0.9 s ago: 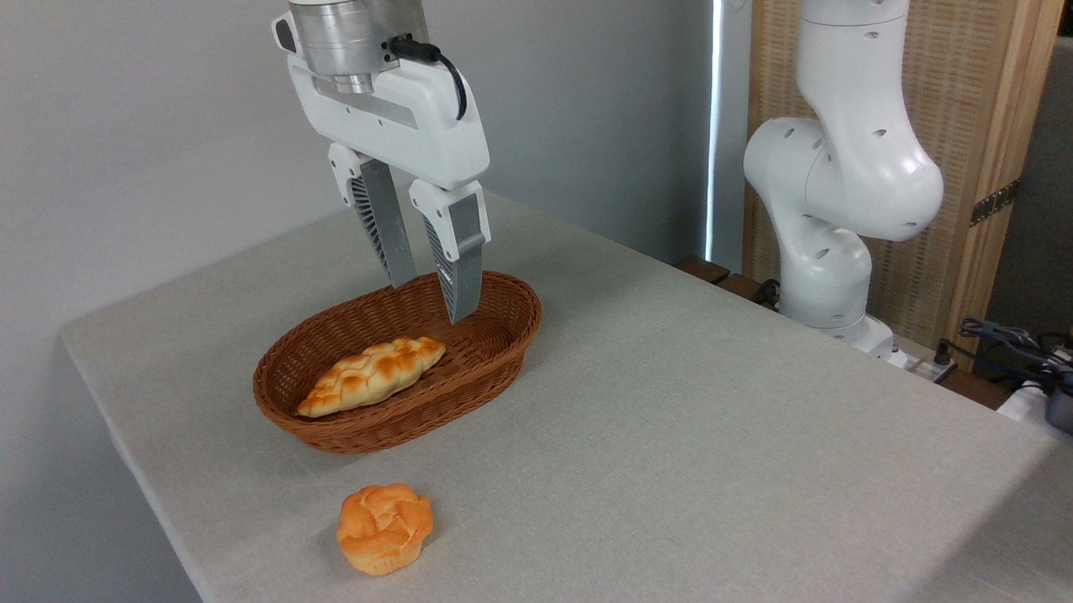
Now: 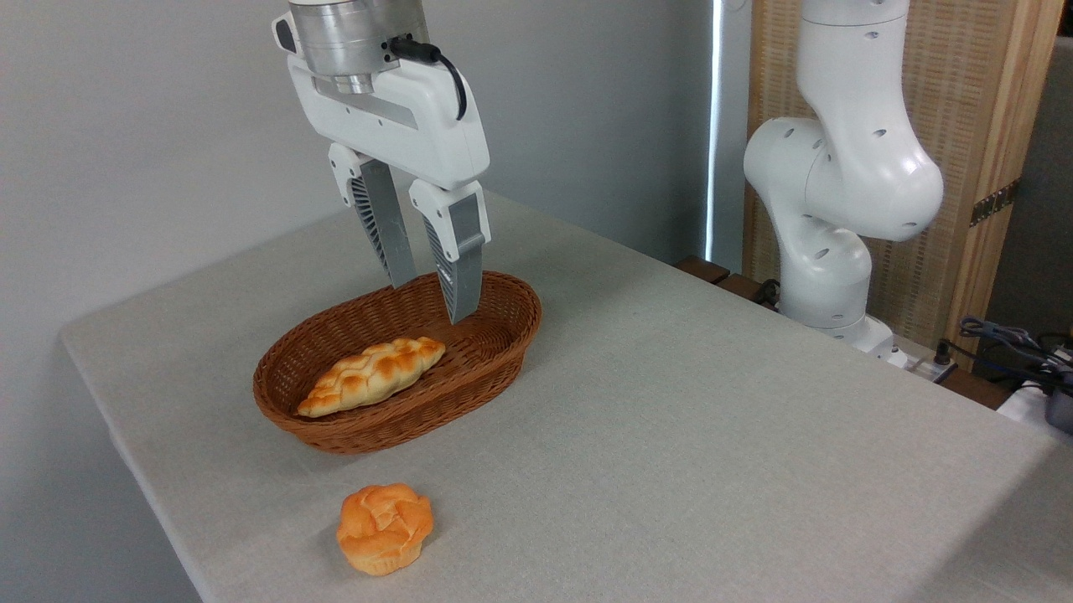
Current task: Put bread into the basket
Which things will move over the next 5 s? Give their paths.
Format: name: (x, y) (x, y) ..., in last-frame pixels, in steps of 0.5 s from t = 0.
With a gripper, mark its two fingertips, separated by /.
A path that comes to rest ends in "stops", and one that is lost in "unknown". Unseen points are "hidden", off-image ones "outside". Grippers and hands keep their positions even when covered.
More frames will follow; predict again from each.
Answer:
white gripper with grey fingers: (401, 286)/(456, 322) (380, 311)/(435, 350) (370, 386)/(428, 428) (360, 441)/(422, 487) (350, 469)/(409, 518) (353, 477)/(410, 526) (361, 485)/(413, 533) (373, 493)/(417, 540) (385, 501)/(420, 546) (379, 511)/(411, 556) (378, 522)/(403, 552)

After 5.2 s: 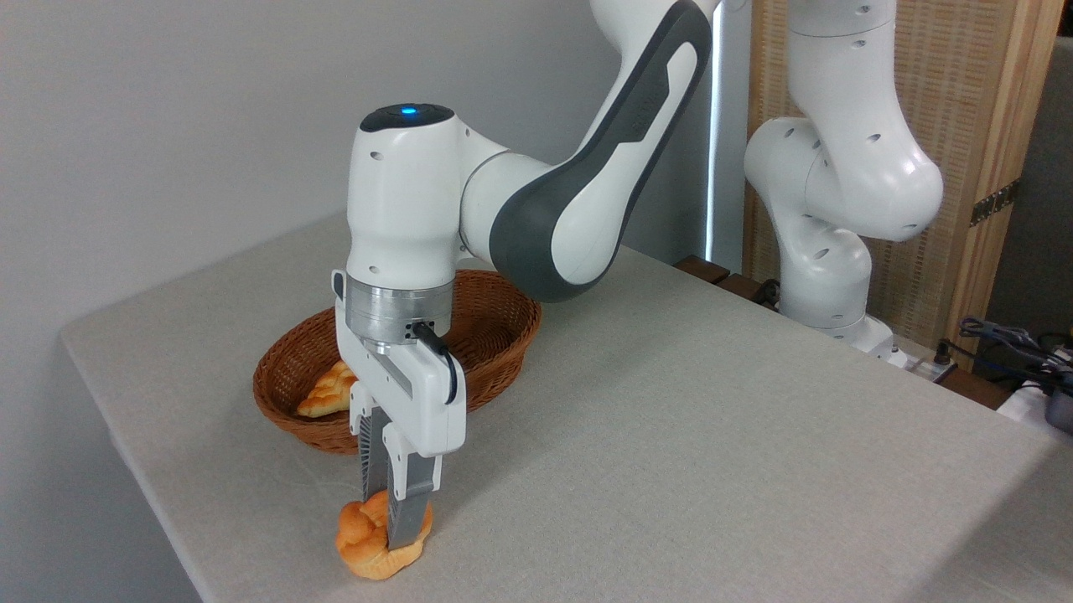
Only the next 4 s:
round orange bread roll: (384, 534) (371, 447) (395, 339) (428, 314) (449, 327) (469, 340) stops
white gripper with grey fingers: (379, 526)/(401, 548) (366, 437)/(390, 456) (389, 329)/(410, 345) (413, 297)/(432, 316) (416, 299)/(440, 323) (419, 300)/(448, 330) (380, 280)/(424, 316) (389, 280)/(442, 321) (401, 281)/(456, 322)

